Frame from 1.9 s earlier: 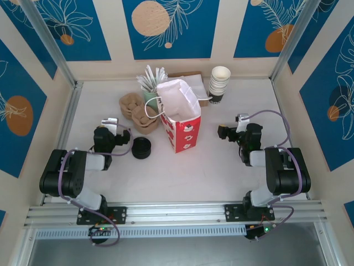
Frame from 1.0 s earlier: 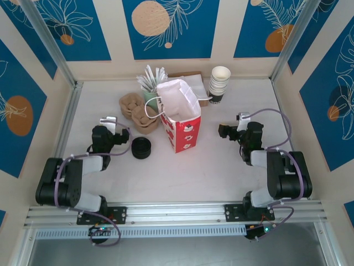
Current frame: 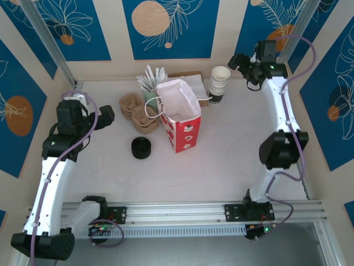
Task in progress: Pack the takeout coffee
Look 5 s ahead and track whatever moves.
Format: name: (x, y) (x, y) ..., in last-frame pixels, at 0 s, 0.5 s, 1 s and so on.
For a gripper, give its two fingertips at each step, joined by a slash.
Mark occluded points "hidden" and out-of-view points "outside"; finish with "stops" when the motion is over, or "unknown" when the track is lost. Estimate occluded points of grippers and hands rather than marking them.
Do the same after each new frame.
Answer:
green paper cup: (220, 78) (220, 78) (220, 78) (220, 78) (221, 73) (228, 61) (225, 78) (213, 117) (202, 155) (197, 164) (193, 165)
robot's left gripper: (87, 117)/(109, 110) (90, 125)/(112, 119) (91, 126)/(112, 120) (91, 126)/(112, 120) (90, 127)/(112, 121) (91, 128)/(112, 123) (103, 126)/(121, 122) (121, 143)/(137, 140) (122, 153)/(138, 148) (121, 152)/(137, 147) (127, 149)/(138, 146)
robot's right gripper: (233, 64)/(247, 74) (230, 71)/(240, 77) (230, 76)/(235, 79) (230, 75)/(232, 76) (231, 71)/(231, 72) (237, 57)/(237, 57) (247, 81)/(247, 81) (236, 134)/(236, 134) (213, 156)/(214, 156) (207, 161)/(207, 161) (205, 162)/(205, 162)

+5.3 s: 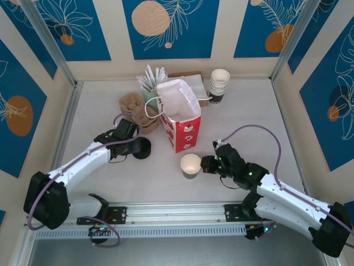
black plastic lid: (141, 146) (141, 146) (141, 146) (141, 146) (146, 149) (154, 155) (163, 159) (177, 159) (187, 158) (192, 158) (199, 163)
robot's left gripper: (128, 147)/(136, 145) (130, 148)/(135, 146) (131, 147)/(136, 146) (132, 147)/(135, 147) (134, 143)/(136, 143) (142, 148)/(144, 148) (151, 156)/(153, 157) (166, 154)/(168, 155) (172, 154)/(174, 154) (172, 150)/(184, 156) (179, 149)/(189, 162)
robot's right gripper: (202, 161)/(202, 161) (198, 160)/(207, 162) (200, 157)/(210, 159) (202, 158)/(212, 160) (203, 157)/(213, 159) (196, 153)/(206, 155) (185, 157)/(194, 158) (184, 157)/(193, 158) (188, 156)/(193, 156) (197, 157)/(199, 157) (207, 163)/(208, 163)

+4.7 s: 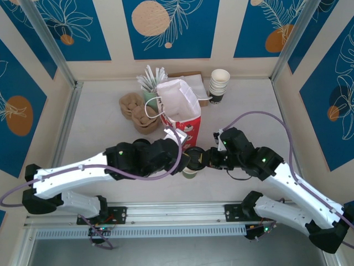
black plastic lid: (195, 158) (202, 167) (201, 171) (201, 172) (201, 173) (199, 167) (193, 157) (188, 152) (189, 157) (189, 160) (189, 161)
robot's left gripper: (172, 147)/(185, 156) (187, 157)/(193, 174) (188, 161)/(189, 182) (190, 165)/(190, 178) (191, 172)/(191, 178) (191, 168)/(191, 170) (182, 154)/(183, 155) (179, 156)/(179, 157) (182, 160)/(182, 160) stops
robot's right gripper: (202, 159)/(203, 159) (208, 167)/(209, 168) (207, 172)/(209, 172) (206, 174)/(208, 174) (206, 174)/(207, 174) (205, 169)/(212, 172) (217, 155)/(229, 158) (214, 155)/(226, 157) (212, 151)/(220, 157) (210, 147)/(217, 155) (205, 151)/(211, 158)

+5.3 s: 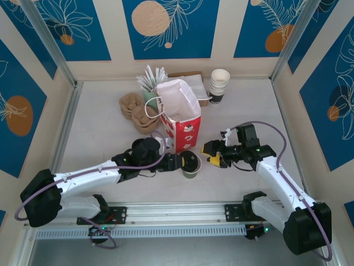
black plastic lid: (189, 161) (189, 160) (188, 157) (186, 155) (186, 155) (186, 155) (185, 155) (184, 155) (175, 152) (163, 157) (157, 162)
robot's left gripper: (179, 163)/(183, 162) (179, 164)/(183, 164) (180, 163)/(186, 162) (171, 159)/(179, 160) (165, 156)/(174, 157) (171, 156)/(179, 156) (175, 155)/(179, 155) (175, 155)/(177, 155) (165, 150)/(168, 151) (153, 151)/(156, 151) (149, 153)/(155, 154)
robot's right gripper: (201, 151)/(207, 159) (197, 152)/(205, 159) (196, 153)/(204, 160) (198, 152)/(206, 158) (198, 152)/(206, 158) (198, 153)/(206, 158) (198, 153)/(206, 159) (199, 153)/(207, 159) (199, 152)/(207, 158) (190, 148)/(198, 150) (183, 147)/(191, 148)

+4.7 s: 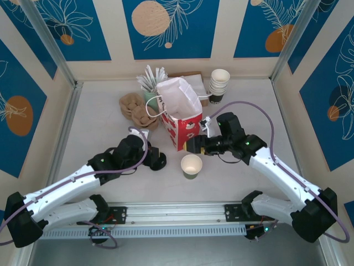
black plastic lid: (158, 161) (157, 163) (157, 163) (157, 165) (167, 157) (173, 155) (177, 155) (183, 156) (195, 161) (196, 169) (196, 170)
robot's left gripper: (154, 150)/(157, 150) (143, 158)/(152, 158) (141, 167)/(151, 166) (147, 167)/(151, 166) (156, 156)/(159, 156) (164, 153)/(167, 153) (166, 153)/(170, 153) (158, 144)/(172, 150) (167, 140)/(174, 157) (187, 169)/(182, 186) (189, 169)/(187, 176)
robot's right gripper: (185, 147)/(193, 148) (184, 147)/(192, 148) (185, 148)/(194, 149) (188, 150)/(197, 151) (186, 152)/(194, 153) (182, 154)/(191, 153) (183, 155)/(187, 155) (189, 154)/(190, 154) (202, 163)/(203, 164) (202, 171)/(203, 171) (202, 172)/(202, 172)

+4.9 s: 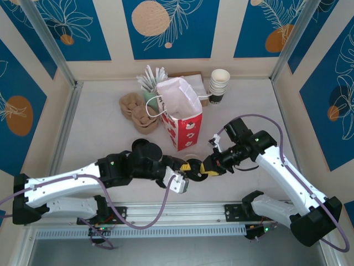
black plastic lid: (196, 170) (196, 170) (196, 171) (194, 161) (190, 156) (189, 157) (190, 160) (192, 162) (193, 163) stops
robot's left gripper: (189, 169)/(187, 178) (189, 168)/(187, 176) (188, 170)/(187, 173) (188, 159)/(188, 162) (186, 154)/(186, 154) (181, 162)/(181, 162) (184, 160)/(184, 160) (182, 161)/(184, 160) (181, 163)/(184, 162) stops
robot's right gripper: (202, 172)/(203, 172) (201, 173)/(202, 173) (201, 173)/(203, 173) (203, 158)/(212, 162) (210, 151)/(220, 155) (207, 156)/(216, 161) (203, 157)/(211, 162) (201, 155)/(208, 160) (198, 155)/(206, 160) (198, 155)/(205, 161) (199, 159)/(207, 163)

